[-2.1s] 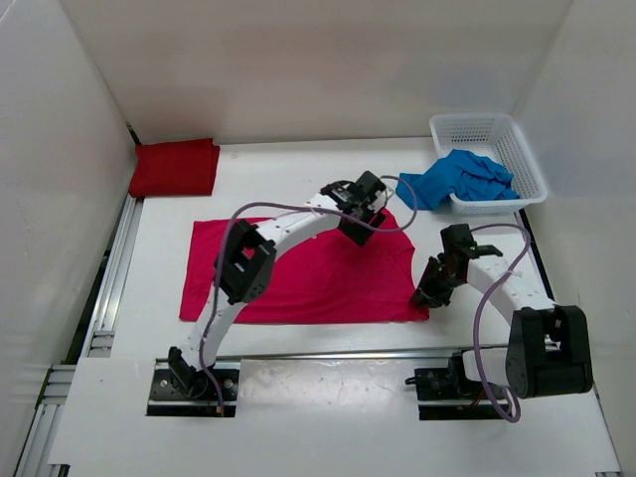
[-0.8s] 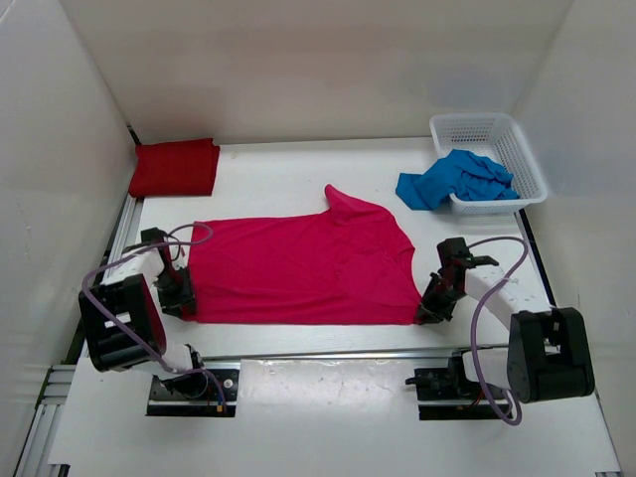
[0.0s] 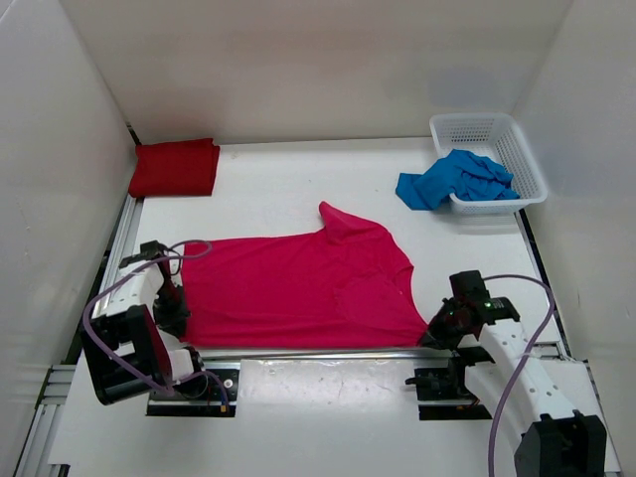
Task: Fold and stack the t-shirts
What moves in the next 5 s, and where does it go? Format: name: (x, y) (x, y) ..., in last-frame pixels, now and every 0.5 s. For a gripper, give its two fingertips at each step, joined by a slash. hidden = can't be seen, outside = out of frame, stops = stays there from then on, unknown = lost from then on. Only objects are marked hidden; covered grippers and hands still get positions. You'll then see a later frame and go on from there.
magenta t-shirt: (303, 287) (303, 292) (303, 294) (303, 294) (303, 294) (303, 294) (303, 294) (303, 296) (298, 302) stops
robot's left gripper: (182, 336)/(182, 336) (159, 340)/(187, 333) (153, 254)/(180, 246) (156, 260)/(182, 252) (170, 265)/(194, 258) (178, 249)/(202, 244) (178, 245)/(194, 241) (194, 249)/(194, 249) (185, 252)/(185, 252) (178, 248)/(199, 243) (195, 248)/(197, 248)
robot's right gripper: (421, 343)/(421, 343) (415, 333)/(433, 349) (398, 219)/(419, 228) (362, 213)/(381, 218) (345, 220)/(364, 223) (352, 229)/(352, 229) (354, 226)/(354, 226) (368, 223)/(368, 223) (385, 256)/(385, 256) (382, 265)/(382, 265) (381, 260)/(381, 260)

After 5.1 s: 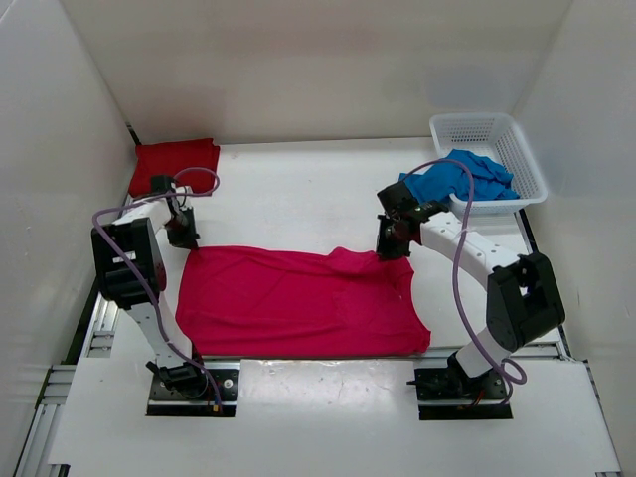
robot's left gripper: (197, 248)/(197, 248) (190, 262)/(190, 262) (189, 278)/(189, 278) (185, 244)/(185, 244) (184, 273)/(184, 273) (188, 294)/(189, 294) (182, 287)/(184, 286) (178, 277)/(184, 275) (174, 295)/(190, 290) (164, 268)/(180, 263) (161, 270)/(180, 264)
robot's right gripper: (381, 258)/(381, 258) (397, 279)/(397, 279) (396, 289)/(396, 289) (376, 233)/(376, 233) (396, 282)/(396, 282) (390, 298)/(390, 298) (391, 303)/(391, 303) (388, 296)/(388, 296) stops

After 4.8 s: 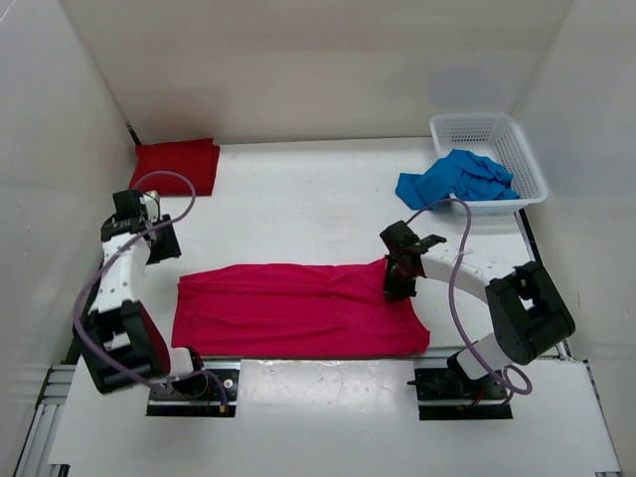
magenta t-shirt: (300, 312) (299, 311) (299, 311) (299, 311) (300, 311) (297, 303) stops
robot's left gripper: (159, 260)/(177, 255) (167, 269)/(186, 264) (182, 274)/(201, 269) (180, 278)/(195, 275) (187, 283)/(187, 283) (182, 265)/(182, 265) (170, 259)/(188, 255) (173, 269)/(189, 265) (180, 274)/(192, 271) (179, 274)/(189, 271) (183, 272)/(183, 272)
robot's right gripper: (387, 300)/(387, 300) (386, 298)/(386, 298) (387, 297)/(387, 297) (387, 297)/(387, 297) (388, 297)/(388, 297) (386, 281)/(386, 281) (386, 268)/(386, 268) (383, 269)/(383, 269) (383, 277)/(383, 277) stops

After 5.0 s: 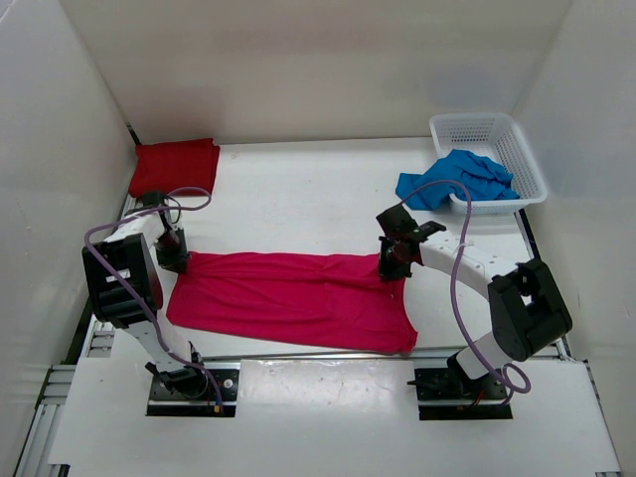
robot's left gripper: (183, 272)/(183, 272) (177, 256)/(177, 256) (173, 263)/(180, 261) (171, 245)/(188, 243) (324, 222)/(337, 229) (334, 251)/(344, 257) (328, 262)/(335, 266) (324, 261)/(334, 266) stops
robot's right gripper: (383, 279)/(383, 279) (380, 260)/(380, 260) (381, 270)/(381, 270) (375, 284)/(375, 284) (373, 290)/(376, 291) stops

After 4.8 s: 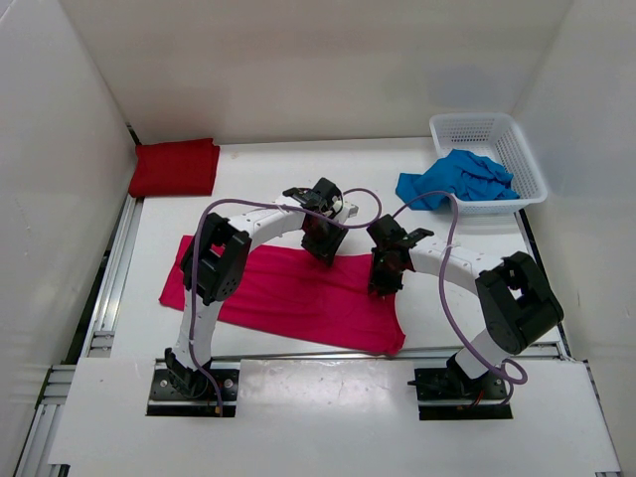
robot's left gripper: (321, 259)/(331, 265) (321, 259)/(331, 265) (321, 259)/(331, 265) (316, 258)/(327, 265) (315, 257)/(326, 264) (322, 249)/(333, 256) (326, 262)/(336, 269) (330, 269)/(330, 269) (328, 268)/(329, 269) (322, 267)/(329, 271) (318, 267)/(324, 270)
robot's right gripper: (370, 292)/(377, 293) (370, 292)/(377, 293) (369, 292)/(377, 293) (370, 293)/(378, 295) (371, 293)/(379, 295) (372, 289)/(380, 291) (373, 287)/(384, 289) (375, 289)/(378, 289) (373, 286)/(373, 286) (370, 284)/(377, 285) (364, 260)/(371, 261)

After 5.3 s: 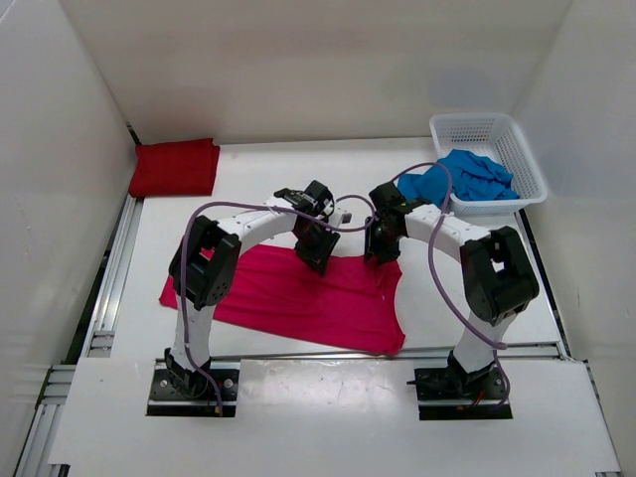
magenta t-shirt: (289, 292) (289, 292) (289, 292) (289, 292) (289, 292) (289, 292) (290, 292) (285, 272) (279, 249) stops
robot's left gripper: (316, 270)/(323, 274) (316, 279)/(316, 279) (314, 282)/(314, 282) (312, 284)/(312, 284) (308, 283)/(314, 287) (284, 262)/(299, 267) (171, 242)/(191, 239) (161, 256)/(180, 250) (155, 275)/(176, 268) (147, 270)/(170, 262) (140, 276)/(163, 266)
robot's right gripper: (365, 261)/(376, 263) (369, 263)/(369, 263) (366, 285)/(366, 285) (368, 292)/(368, 292) (370, 278)/(370, 278) (371, 268)/(388, 271) (382, 264)/(397, 269) (367, 210)/(367, 210) (367, 185)/(384, 193) (385, 254)/(402, 265) (380, 243)/(393, 253)

